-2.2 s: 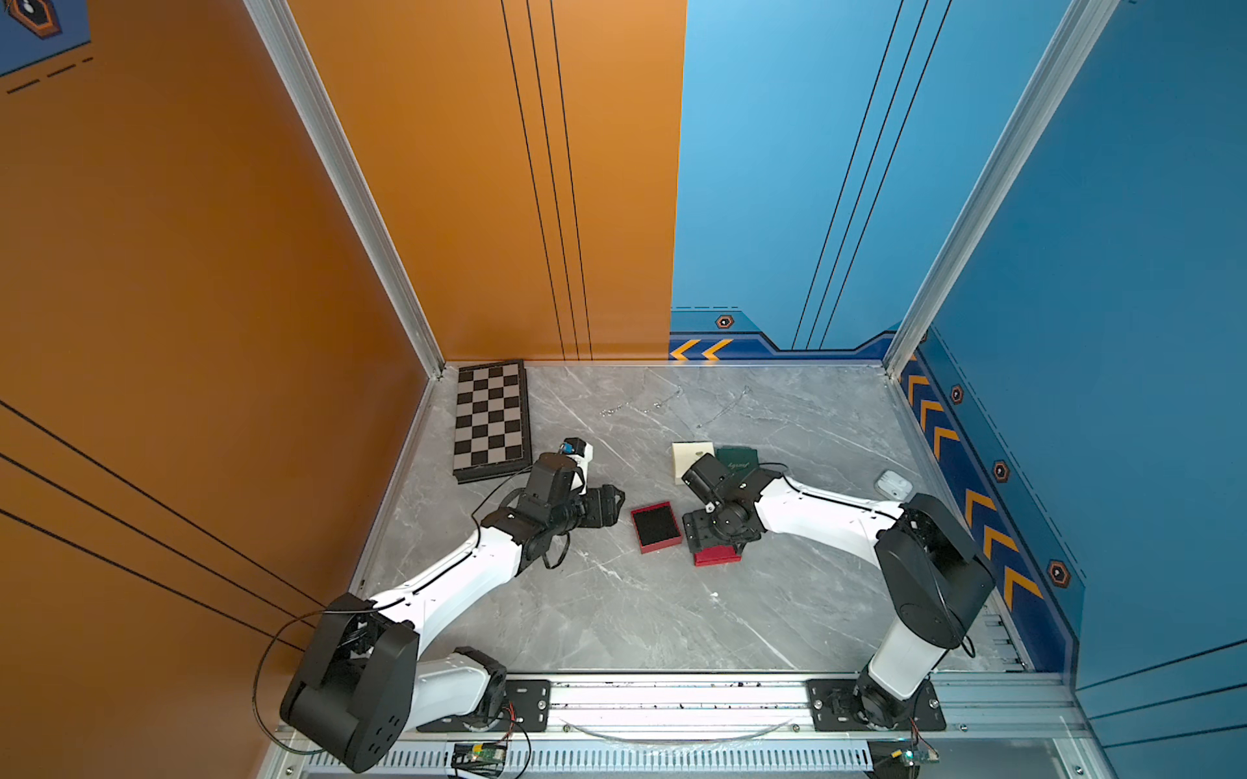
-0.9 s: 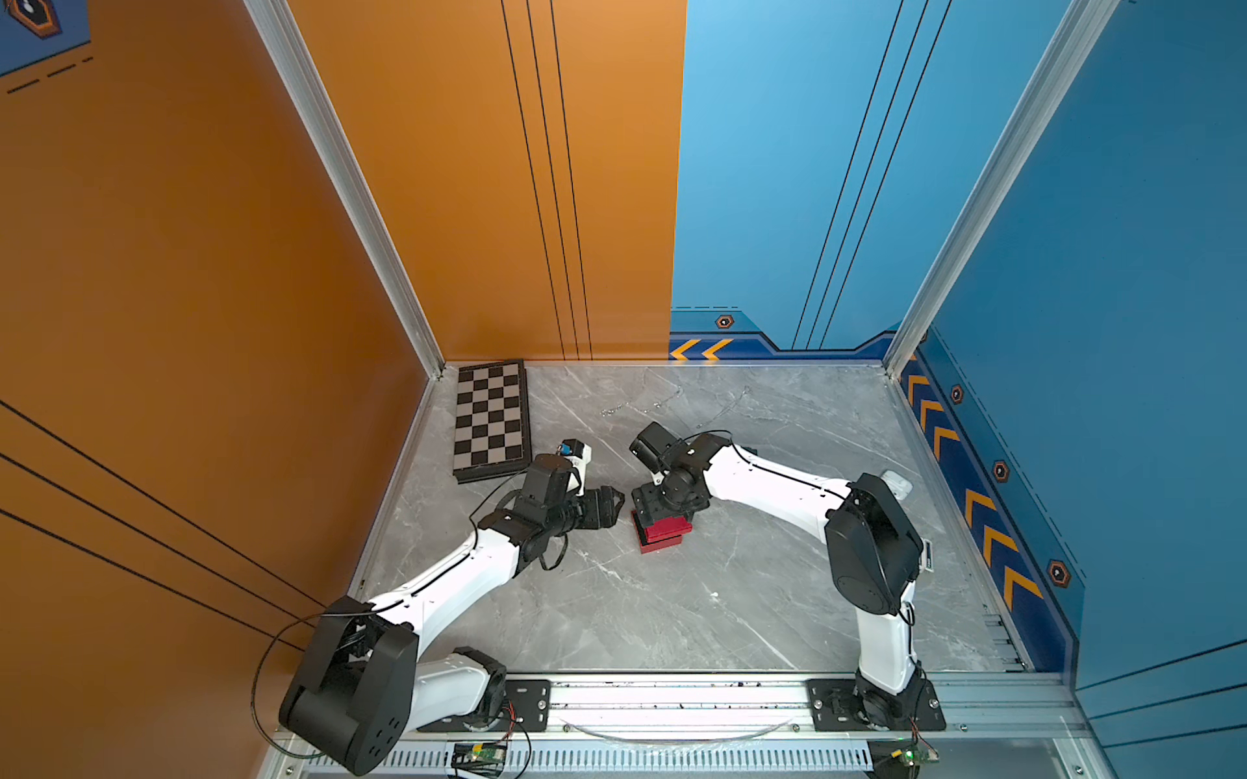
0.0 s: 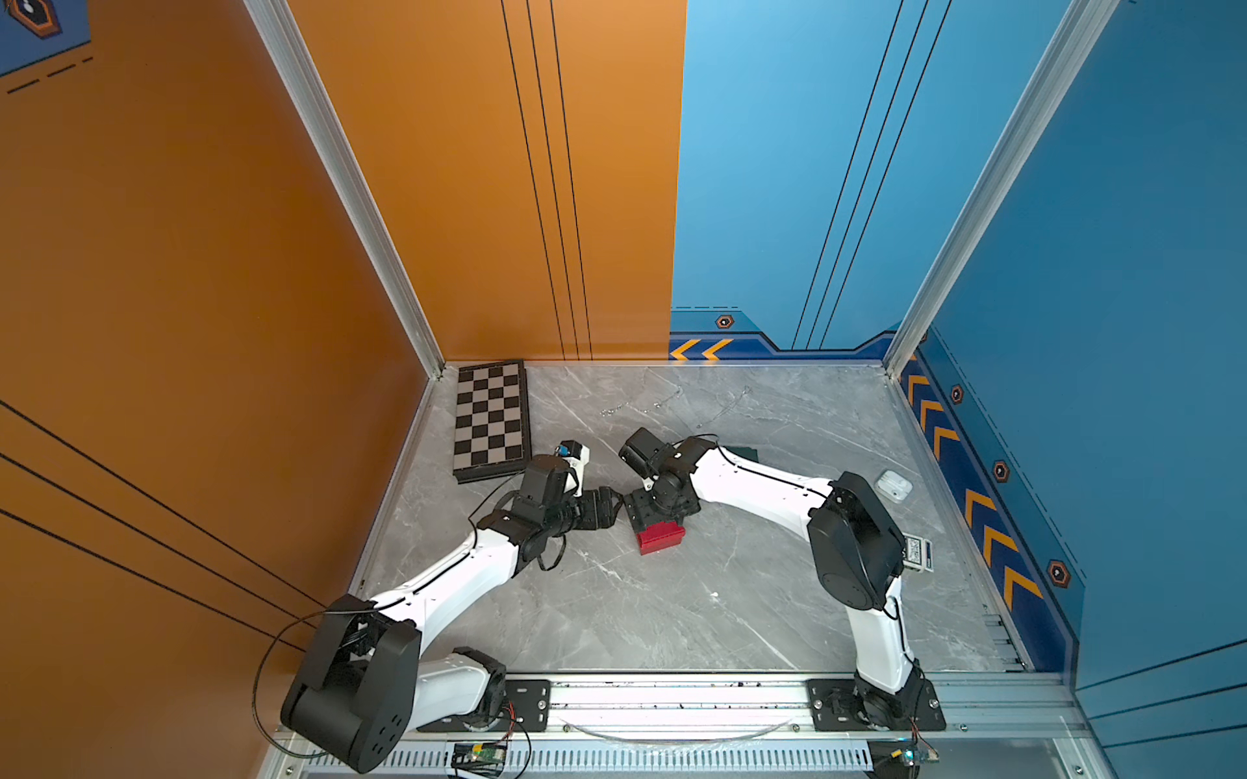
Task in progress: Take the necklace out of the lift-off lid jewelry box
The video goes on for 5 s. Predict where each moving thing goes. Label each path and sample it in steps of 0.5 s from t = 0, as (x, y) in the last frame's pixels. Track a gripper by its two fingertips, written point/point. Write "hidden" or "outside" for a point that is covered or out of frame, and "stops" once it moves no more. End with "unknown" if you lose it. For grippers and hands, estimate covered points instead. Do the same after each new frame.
robot's left gripper: (589, 499)/(621, 499) (588, 500)/(621, 500) (582, 506)/(615, 504) (589, 519)/(609, 517) (610, 534)/(621, 533) (620, 536)/(628, 535) (624, 533)/(633, 532) stops

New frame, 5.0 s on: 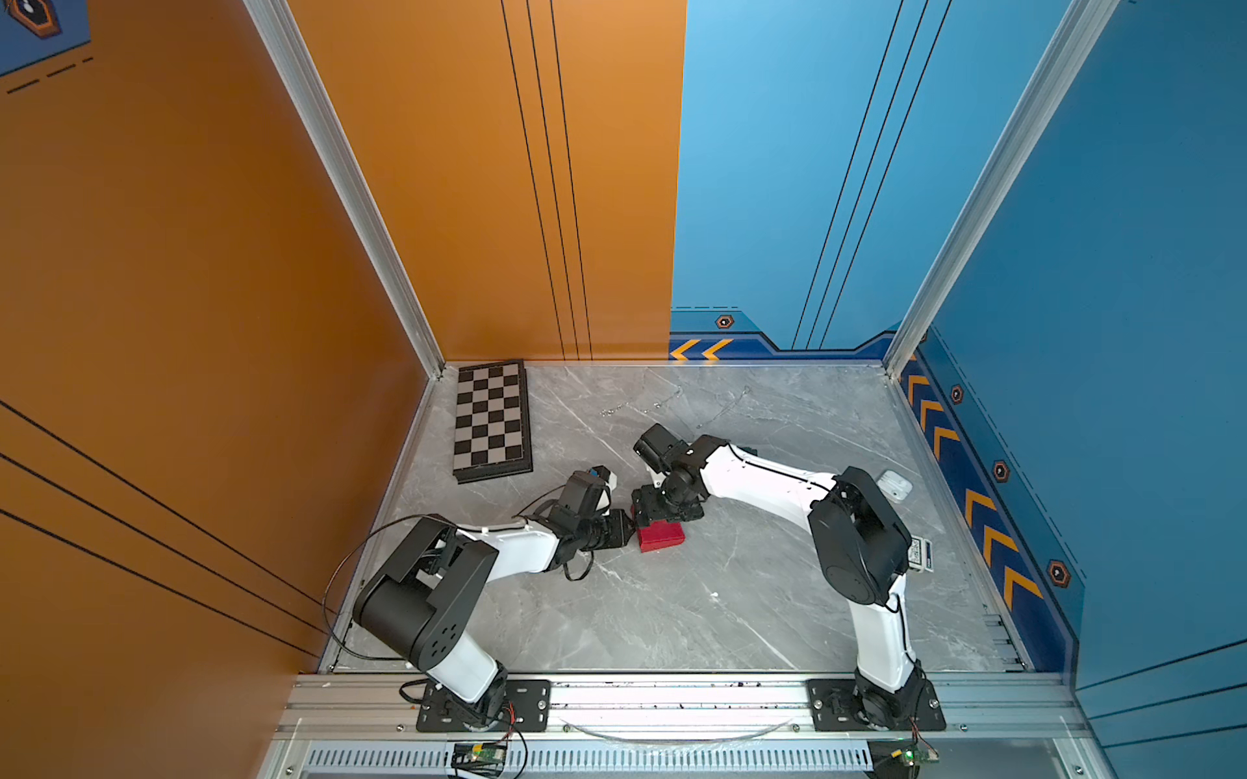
red jewelry box lid: (659, 530) (653, 528) (639, 528) (629, 512) (635, 485) (652, 463) stops
red jewelry box base with black lining: (659, 532) (653, 530) (639, 530) (629, 514) (635, 487) (652, 465) stops
robot's left gripper: (628, 530)/(638, 529) (618, 529)/(629, 527) (589, 519)/(605, 516) (566, 516)/(586, 512) (560, 519)/(580, 514) (559, 519)/(581, 514) (555, 519)/(584, 513) (551, 515)/(585, 508) (552, 469)/(598, 464) (551, 418)/(600, 417) (503, 451)/(552, 457)
robot's right gripper: (636, 524)/(672, 519) (630, 526)/(666, 518) (618, 524)/(654, 516) (611, 508)/(646, 499) (617, 480)/(653, 475) (637, 453)/(673, 452) (637, 461)/(678, 459) (635, 432)/(681, 428) (695, 441)/(744, 436) (823, 427)/(876, 443) (847, 452)/(897, 470)

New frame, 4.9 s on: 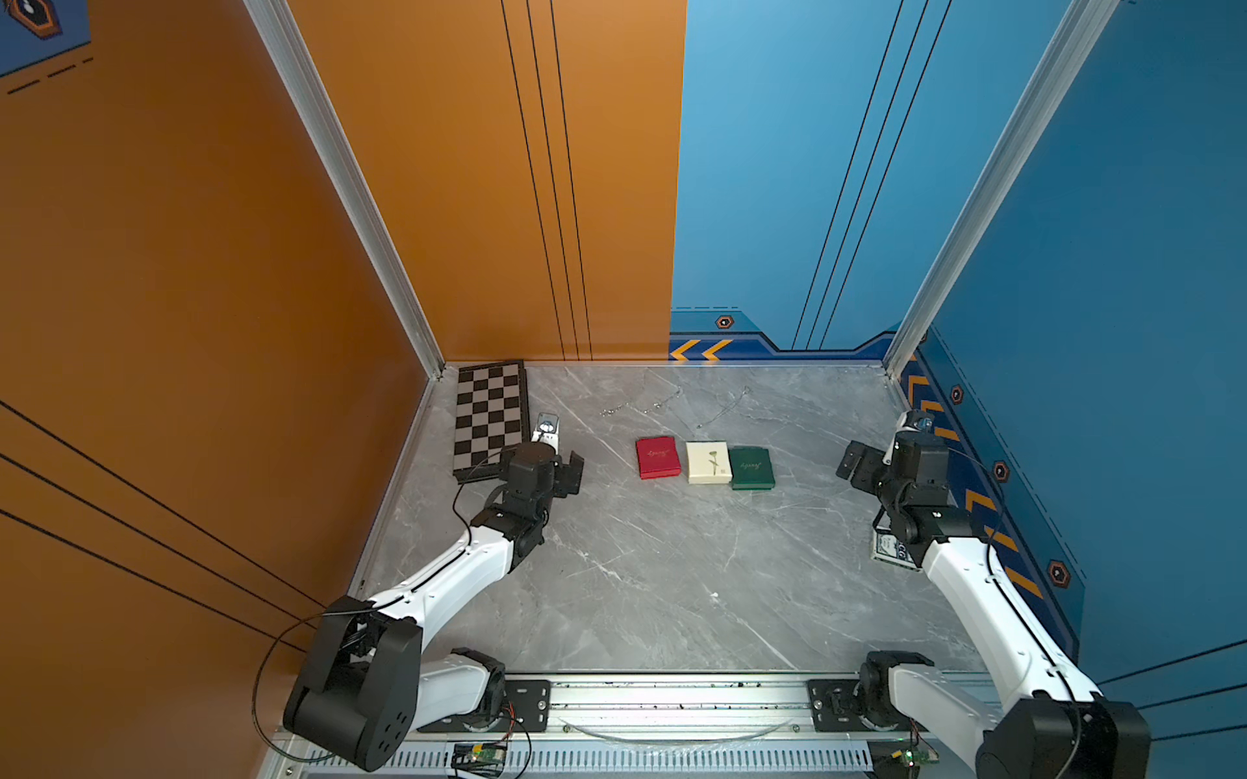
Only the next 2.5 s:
robot's left gripper: (521, 445)/(570, 452) (481, 468)/(530, 467) (492, 469)/(539, 470) stops
robot's right gripper: (849, 448)/(901, 467) (834, 459)/(882, 474) (811, 474)/(857, 481) (807, 467)/(852, 472) stops

